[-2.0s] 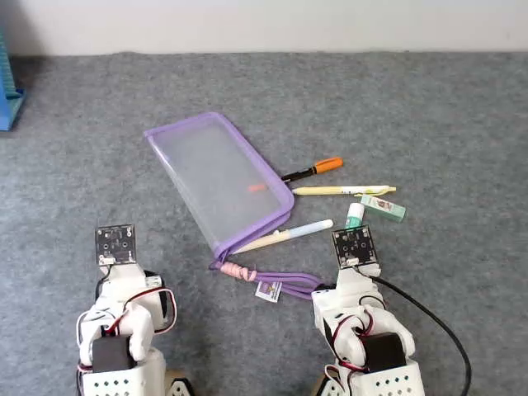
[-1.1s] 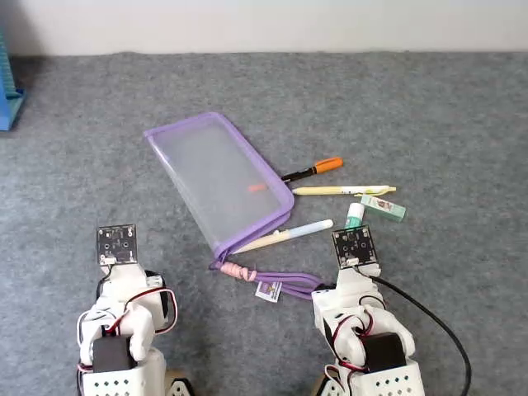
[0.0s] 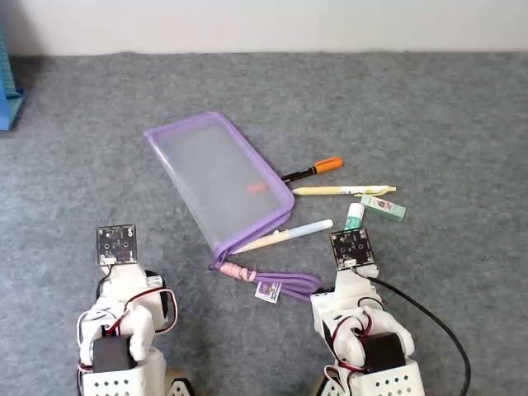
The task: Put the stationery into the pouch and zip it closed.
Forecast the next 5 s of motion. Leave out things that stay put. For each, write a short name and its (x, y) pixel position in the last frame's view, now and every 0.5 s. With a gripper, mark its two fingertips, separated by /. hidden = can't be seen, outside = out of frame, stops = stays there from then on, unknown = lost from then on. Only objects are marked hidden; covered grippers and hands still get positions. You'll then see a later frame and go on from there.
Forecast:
left gripper: (144, 282)/(152, 282) (144, 282)/(152, 282) (144, 282)/(152, 282) (144, 282)/(152, 282) (144, 282)/(152, 282) (144, 282)/(152, 282) (144, 282)/(152, 282) (146, 281)/(154, 281) (155, 274)/(163, 274) (158, 250)/(168, 250) (162, 220)/(183, 220)
right gripper: (323, 293)/(332, 291) (330, 276)/(339, 273) (326, 270)/(336, 266) (263, 269)/(283, 254) (243, 272)/(261, 257) (234, 276)/(248, 263) (236, 258)/(245, 250) (233, 232)/(241, 224) (241, 230)/(248, 222) (242, 225)/(249, 217) (238, 219)/(245, 211)

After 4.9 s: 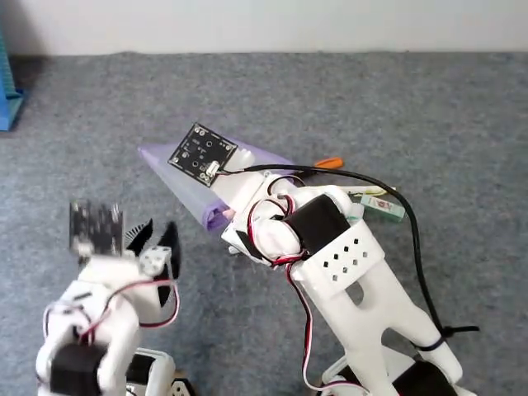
purple translucent zip pouch: (214, 177) (214, 177) (212, 178) (210, 180) (207, 181) (210, 183) (226, 175) (227, 175) (205, 193) (190, 205) (186, 206)
left gripper: (152, 219)/(172, 222) (200, 220)/(224, 215) (190, 224)/(208, 221) (179, 227)/(192, 228) (168, 231)/(176, 235) (166, 233)/(173, 237) (177, 215)/(202, 208) (171, 202)/(194, 199) (153, 212)/(163, 216) (142, 223)/(149, 227) (137, 225)/(144, 229)
right gripper: (238, 219)/(245, 211) (238, 219)/(245, 211) (248, 212)/(255, 203) (259, 204)/(266, 196) (269, 196)/(276, 188) (303, 185)/(310, 177) (304, 185)/(311, 177) (298, 190)/(305, 181) (294, 188)/(302, 179) (306, 191)/(318, 184) (323, 199)/(344, 195)

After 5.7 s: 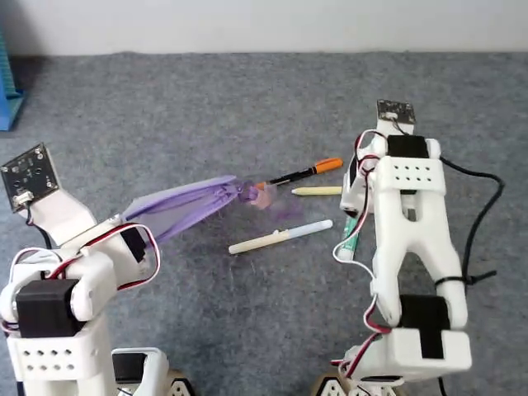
green and white glue stick: (351, 233) (351, 233) (354, 233) (339, 247) (273, 232) (183, 191) (155, 196) (158, 220) (146, 226) stops
right gripper: (347, 211)/(380, 212) (347, 216)/(368, 217) (346, 216)/(365, 217) (328, 224)/(349, 222) (257, 215)/(285, 205) (161, 191)/(196, 169) (133, 192)/(158, 168) (154, 206)/(183, 169) (287, 186)/(316, 176) (360, 229)/(380, 229) (323, 224)/(356, 219)

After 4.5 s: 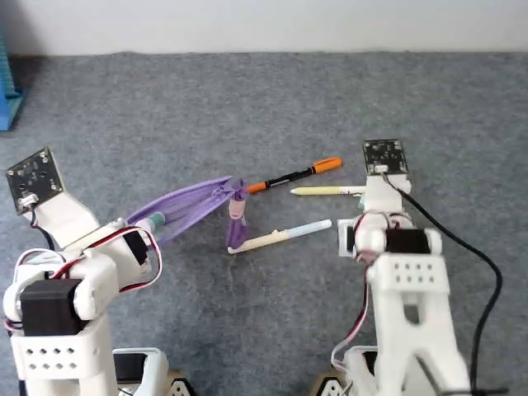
cream and light blue pen: (281, 237) (281, 237) (282, 240) (282, 243) (282, 246) (291, 249) (301, 233) (288, 203) (240, 194) (203, 205) (166, 217)
right gripper: (360, 229)/(380, 229) (323, 224)/(356, 219) (315, 228)/(348, 223) (307, 233)/(340, 227) (299, 238)/(332, 231) (306, 227)/(327, 225) (310, 198)/(324, 200) (290, 161)/(309, 161) (241, 151)/(265, 145) (217, 156)/(238, 146) (193, 161)/(211, 146)

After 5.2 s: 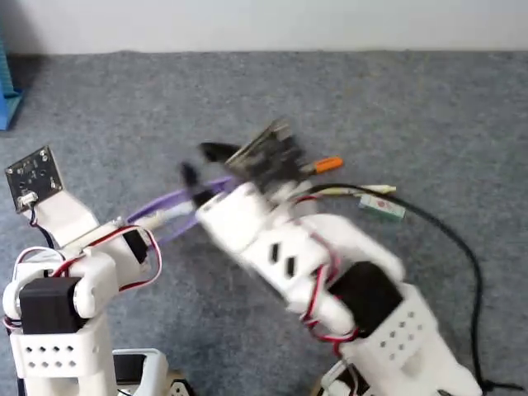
yellow and white pen: (344, 191) (344, 191) (344, 191) (344, 191) (344, 191) (344, 192) (346, 191) (344, 195) (326, 202) (258, 139) (216, 149)
right gripper: (184, 163)/(200, 147) (315, 196)/(332, 198) (366, 196)/(384, 206) (365, 181)/(385, 196) (366, 179)/(384, 196) (367, 181)/(381, 196) (365, 175)/(375, 186) (359, 166)/(370, 174) (332, 154)/(347, 158) (262, 104)/(288, 97) (210, 112)/(231, 104)

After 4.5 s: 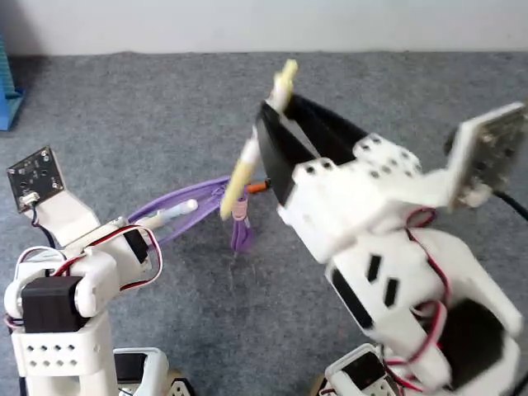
purple translucent zip pouch: (178, 210) (180, 218) (181, 221) (182, 222) (180, 218) (181, 218) (182, 218) (183, 218) (183, 218) (185, 216) (181, 215)
cream and light blue pen: (153, 220) (154, 224) (157, 225) (158, 227) (157, 226) (157, 226) (158, 225) (158, 224) (158, 223) (164, 220) (159, 219)
yellow and white pen: (258, 139) (216, 149) (198, 148) (180, 153) (163, 148) (182, 175) (205, 200) (190, 212) (165, 220) (177, 226) (174, 220)
right gripper: (262, 104)/(288, 97) (210, 112)/(231, 104) (184, 113)/(204, 101) (157, 129)/(176, 114) (134, 130)/(153, 115) (167, 161)/(185, 146) (205, 191)/(223, 179) (200, 205)/(218, 196) (181, 214)/(199, 205) (181, 224)/(212, 205) (220, 194)/(233, 184)

